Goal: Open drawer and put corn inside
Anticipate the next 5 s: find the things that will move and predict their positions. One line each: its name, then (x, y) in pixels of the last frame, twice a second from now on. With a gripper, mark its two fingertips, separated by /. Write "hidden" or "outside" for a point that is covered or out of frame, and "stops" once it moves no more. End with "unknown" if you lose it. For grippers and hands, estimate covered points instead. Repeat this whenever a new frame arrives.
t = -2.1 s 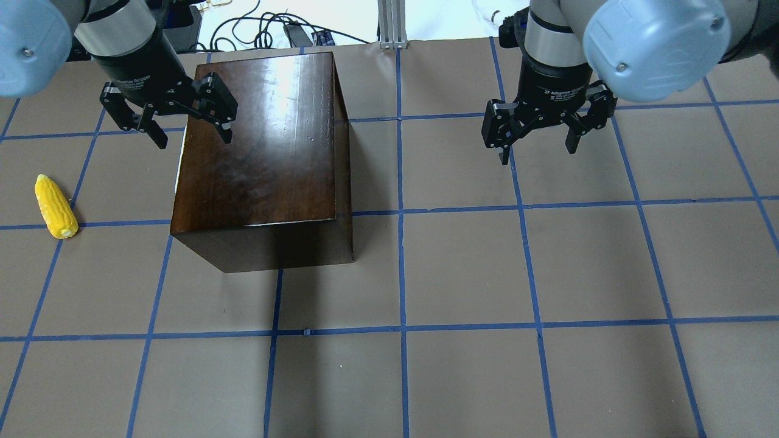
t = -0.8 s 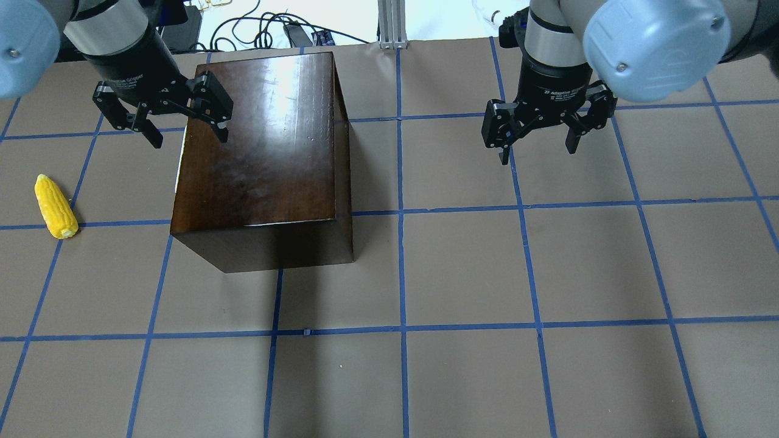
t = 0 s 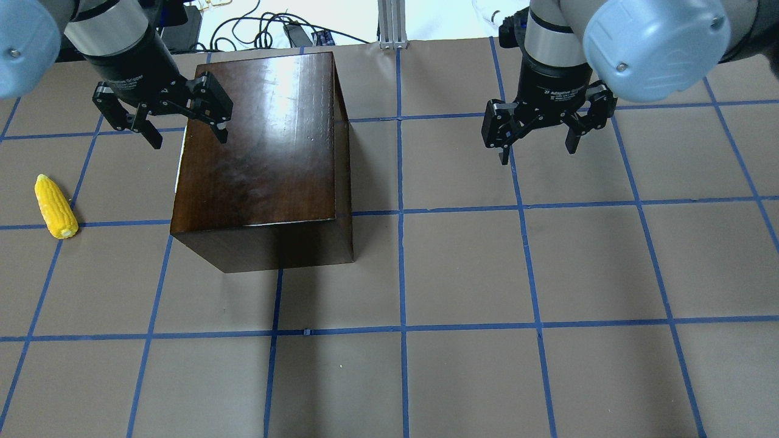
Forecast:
robot's left gripper: (163, 144)/(223, 139) (151, 141)/(211, 134) (113, 127)/(172, 115) (88, 116)/(140, 100) (86, 125)/(131, 113) (111, 142)/(151, 135) (135, 152)/(170, 143) (152, 157)/(184, 146) (163, 164)/(193, 152) (167, 171)/(197, 158) (168, 171)/(198, 158)

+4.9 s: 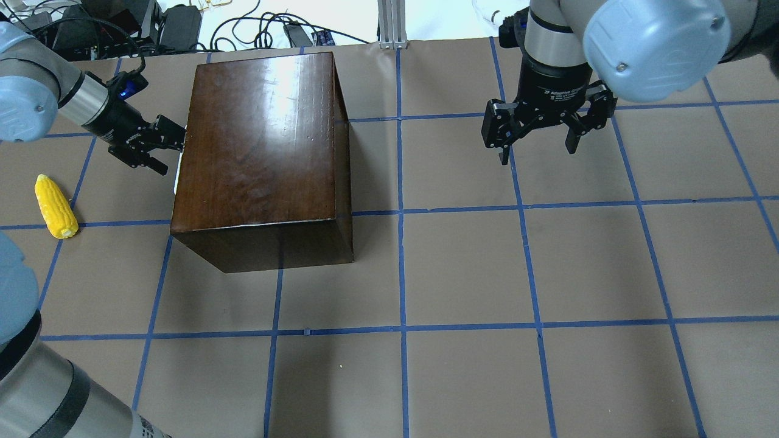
wooden drawer with pale interior: hidden hidden (226, 163) (224, 163) (223, 163) (209, 164) (199, 164) (188, 164) (177, 164) (168, 165) (159, 166)
dark brown wooden cabinet: (265, 162) (265, 162) (265, 162) (265, 162) (265, 162) (265, 162) (263, 162) (258, 162) (247, 162) (241, 162) (238, 162)
robot's left gripper: (168, 171)/(198, 158) (162, 169)/(192, 156) (150, 169)/(179, 156) (143, 162)/(174, 151) (140, 161)/(171, 150) (127, 163)/(158, 153) (116, 159)/(148, 150) (107, 157)/(139, 149) (95, 158)/(126, 151) (86, 156)/(118, 150) (73, 156)/(107, 152)

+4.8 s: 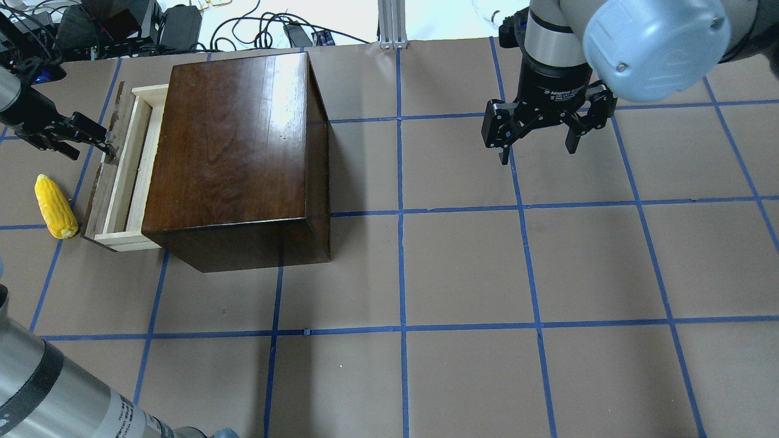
yellow corn cob: (56, 207) (56, 207) (56, 207) (56, 207) (56, 207) (56, 207) (56, 207) (57, 207) (34, 179) (24, 128) (40, 98)
robot's left gripper: (78, 156)/(112, 152) (67, 154)/(102, 150) (42, 153)/(79, 147) (5, 157)/(48, 146) (10, 181)/(54, 165) (16, 203)/(60, 186) (33, 213)/(69, 198) (49, 212)/(66, 205) (26, 186)/(44, 180) (0, 124)/(19, 122) (35, 97)/(49, 96)

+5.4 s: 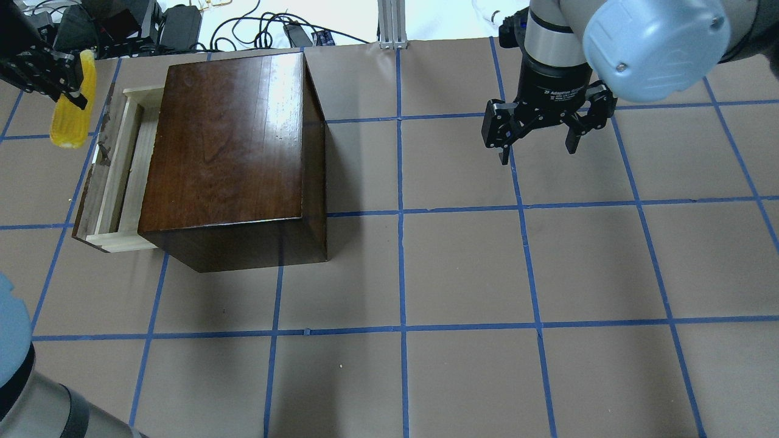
yellow corn cob: (74, 102) (112, 131) (128, 150) (136, 163) (144, 166) stops
robot's left gripper: (70, 107)/(83, 106) (110, 135)/(122, 134) (126, 157)/(137, 155) (124, 160)/(145, 156) (102, 137)/(146, 132) (116, 99)/(166, 97) (162, 111)/(216, 108) (165, 142)/(221, 140) (156, 156)/(215, 154) (165, 155)/(224, 153) (169, 153)/(228, 152)

